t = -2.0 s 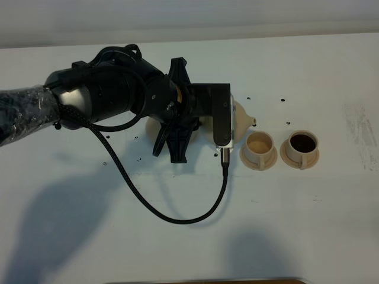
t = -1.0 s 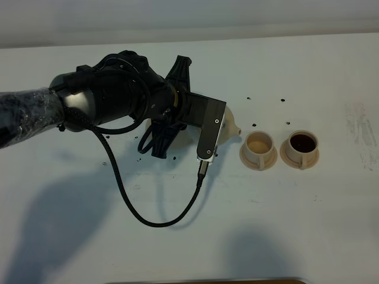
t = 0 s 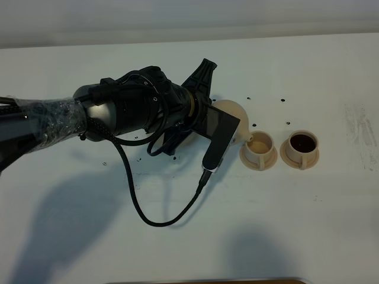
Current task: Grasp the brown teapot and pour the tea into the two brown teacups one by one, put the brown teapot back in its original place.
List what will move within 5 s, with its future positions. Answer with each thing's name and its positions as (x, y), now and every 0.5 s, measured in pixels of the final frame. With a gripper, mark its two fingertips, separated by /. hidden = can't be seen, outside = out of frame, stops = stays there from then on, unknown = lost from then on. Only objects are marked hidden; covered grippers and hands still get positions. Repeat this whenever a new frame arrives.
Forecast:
brown teapot: (228, 122) (230, 117) (233, 115) (236, 115) (238, 114) (241, 113) (244, 111) (242, 111) (245, 109) (249, 108) (253, 105)
black robot gripper: (210, 106)/(205, 113) (214, 100)/(209, 107) (218, 97)/(213, 104) (222, 96)/(217, 103) (225, 94)/(219, 100) (228, 92)/(222, 98) (233, 90)/(226, 95) (233, 89)/(226, 94) (236, 88)/(229, 92) (240, 85)/(233, 90) (245, 81)/(238, 85)

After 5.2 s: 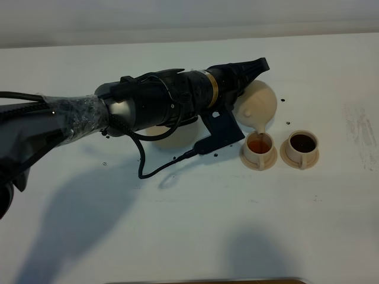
brown teapot: (255, 103) (255, 103) (256, 103) (256, 103) (260, 102) (262, 100) (263, 99) stops
black robot gripper: (248, 79)/(240, 83) (249, 79)/(242, 82) (251, 79)/(243, 82) (253, 79)/(245, 81) (256, 77)/(248, 79) (259, 75)/(251, 78) (260, 73)/(251, 76) stops

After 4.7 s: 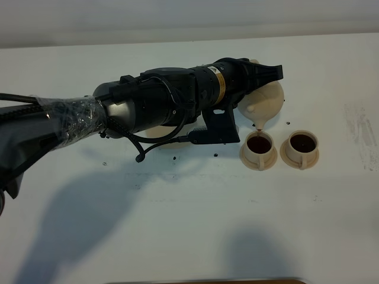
brown teapot: (260, 98) (260, 98) (259, 105) (255, 98) (237, 90) (219, 114) (217, 144) (213, 162) (205, 159) (185, 141) (164, 124)
black robot gripper: (259, 73)/(250, 75) (259, 73)/(250, 75) (255, 80)/(247, 82) (243, 78)/(237, 83) (215, 87)/(215, 94) (198, 125)/(204, 131) (198, 157)/(205, 163) (195, 176)/(202, 181) (188, 172)/(195, 177) (168, 155)/(176, 159) (149, 138)/(156, 142)

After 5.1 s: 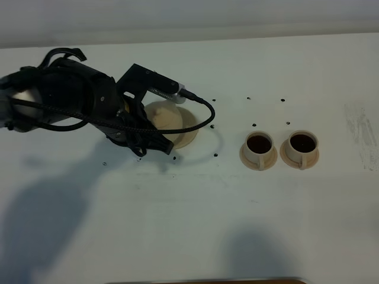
brown teapot: (161, 121) (166, 118) (165, 120) (169, 120) stops
black robot gripper: (146, 135)/(153, 139) (151, 132)/(159, 136) (150, 133)/(158, 137) (154, 133)/(162, 136) (148, 126)/(159, 131) (142, 120)/(156, 125) (71, 105)/(86, 109) outside outside outside outside

